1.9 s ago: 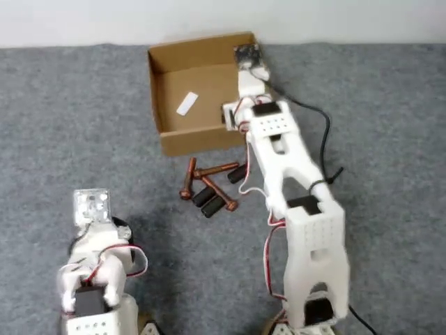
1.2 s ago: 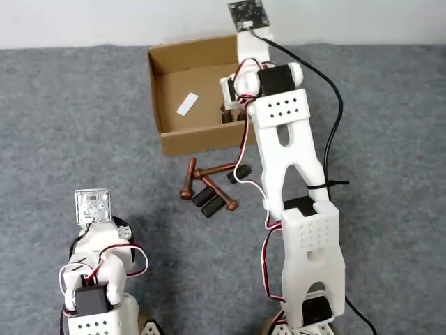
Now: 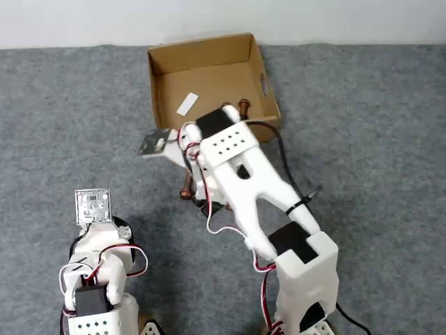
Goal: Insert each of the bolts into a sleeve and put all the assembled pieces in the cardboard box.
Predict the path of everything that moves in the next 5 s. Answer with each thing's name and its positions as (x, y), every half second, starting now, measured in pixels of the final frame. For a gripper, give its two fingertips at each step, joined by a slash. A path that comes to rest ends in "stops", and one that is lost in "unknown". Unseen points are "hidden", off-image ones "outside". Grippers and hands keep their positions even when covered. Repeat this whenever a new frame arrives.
left gripper: (111, 219)/(118, 221) (111, 219)/(118, 221) (111, 219)/(118, 221) (111, 219)/(118, 221) (115, 218)/(121, 219) (129, 213)/(135, 216) (151, 206)/(154, 213) (173, 199)/(173, 209) (198, 189)/(197, 201) (217, 189)/(214, 204) (224, 189)/(218, 203)
right gripper: (211, 204)/(216, 189) (215, 214)/(208, 197) (215, 211)/(208, 198) (215, 204)/(210, 192) (236, 184)/(239, 175) (280, 172)/(290, 169) (317, 187)/(328, 188) (355, 202)/(366, 206) (361, 207)/(372, 212) stops

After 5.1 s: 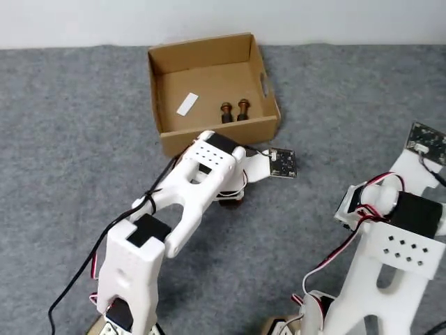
copper bolt: (221, 193) hidden hidden hidden hidden (179, 183) (167, 186) (184, 184) (203, 191) (213, 203) (220, 214)
black sleeve: hidden hidden hidden hidden (345, 219) (295, 217) (260, 219) (234, 224) (225, 226) stops
left gripper: (224, 188)/(218, 203) (225, 190)/(221, 197) (238, 174)/(235, 181) (232, 152)/(237, 157) (206, 172)/(214, 175) (169, 180)/(180, 181) (154, 179)/(169, 179) (167, 177)/(184, 177) (187, 183)/(204, 183) (196, 192)/(215, 196) (198, 201)/(221, 210)
right gripper: (361, 208)/(372, 213) (361, 208)/(372, 213) (362, 208)/(373, 213) (359, 217)/(371, 220) (338, 220)/(352, 222) (285, 219)/(303, 220) (251, 222)/(269, 220) (226, 228)/(243, 220) (217, 230)/(233, 218) stops

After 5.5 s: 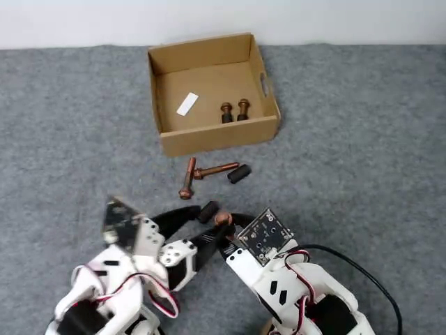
copper bolt: (226, 225) (254, 188) (252, 95) (232, 95) (210, 102) (186, 111) (167, 117) stops
black sleeve: (226, 230) (254, 192) (251, 100) hidden hidden (178, 117) (168, 119) stops
left gripper: (199, 209)/(227, 224) (139, 188)/(145, 189) (123, 204)/(130, 205) stops
right gripper: (220, 233)/(234, 217) (244, 188)/(263, 184) (238, 100)/(259, 99) (225, 101)/(240, 99) (224, 99)/(240, 97) (226, 95)/(245, 94) (225, 101)/(245, 96) (230, 117)/(246, 108) (240, 158)/(242, 141) (243, 174)/(239, 155) (243, 181)/(237, 163)

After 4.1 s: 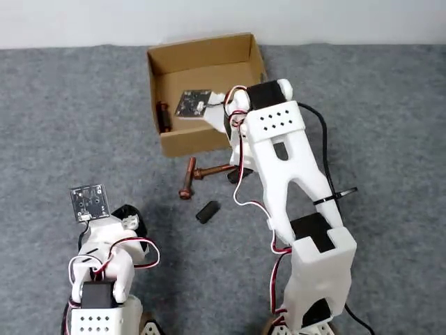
left gripper: (125, 207)/(132, 207) (125, 207)/(132, 207) (125, 207)/(132, 207) (125, 207)/(132, 207) (125, 207)/(132, 207) (131, 208)/(137, 209) (129, 191)/(135, 192) (161, 171)/(169, 169) (191, 162)/(201, 162) (199, 164)/(208, 170) (198, 166)/(207, 174)
right gripper: (242, 167)/(240, 149) (243, 175)/(238, 157) (243, 183)/(236, 165) (242, 180)/(237, 168) (244, 165)/(242, 154) (286, 158)/(296, 153) (345, 201)/(357, 204) (361, 217)/(372, 223) (365, 224)/(377, 231) stops

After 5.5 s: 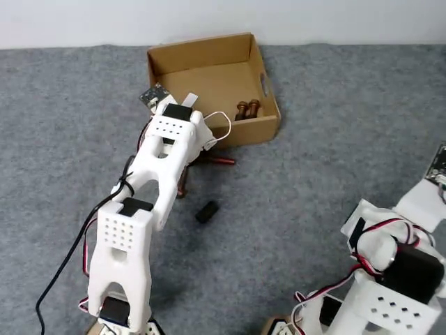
copper bolt: (213, 159) (217, 161) (220, 176) (221, 185) (222, 188) (221, 190) (220, 172) (220, 173) (221, 179) (222, 186) (221, 175)
left gripper: (193, 154)/(203, 163) (197, 153)/(206, 163) (200, 167)/(215, 168) (202, 176)/(219, 176) (203, 181)/(231, 182) (211, 187)/(230, 190) (213, 171)/(228, 173) (213, 168)/(228, 170) (214, 171)/(229, 173) (214, 173)/(231, 175) (213, 161)/(228, 163)
right gripper: (367, 225)/(378, 232) (367, 225)/(378, 232) (367, 225)/(378, 232) (367, 225)/(378, 232) (367, 225)/(378, 232) (358, 215)/(370, 222) (355, 213)/(369, 220) (355, 214)/(368, 221) (355, 215)/(368, 222) stops

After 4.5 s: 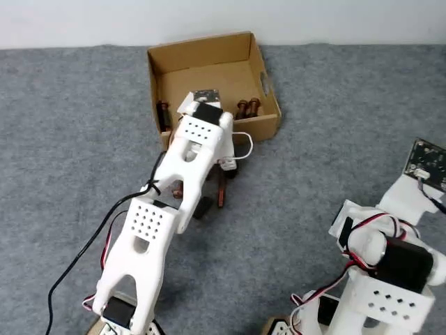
copper bolt: (222, 186) (221, 175) (220, 164) (218, 153) (209, 157) (200, 162) (210, 175) (223, 189) (228, 206) (233, 224) (233, 224)
black sleeve: hidden hidden hidden (362, 221) (313, 220) (264, 218) (248, 221) (239, 224) (234, 226) stops
left gripper: (214, 173)/(231, 175) (213, 161)/(228, 163) (211, 148)/(226, 151) (210, 136)/(223, 138) (198, 143)/(213, 144) (186, 150)/(203, 150) (195, 164)/(212, 165) (209, 181)/(226, 182) (216, 197)/(233, 201) (222, 211)/(243, 222) (222, 213)/(247, 226)
right gripper: (355, 216)/(368, 223) (354, 218)/(369, 224) (353, 220)/(370, 225) (352, 222)/(371, 226) (304, 222)/(322, 222) (256, 221)/(273, 218) (239, 225)/(256, 217) (231, 229)/(246, 216) (227, 232)/(241, 217) stops

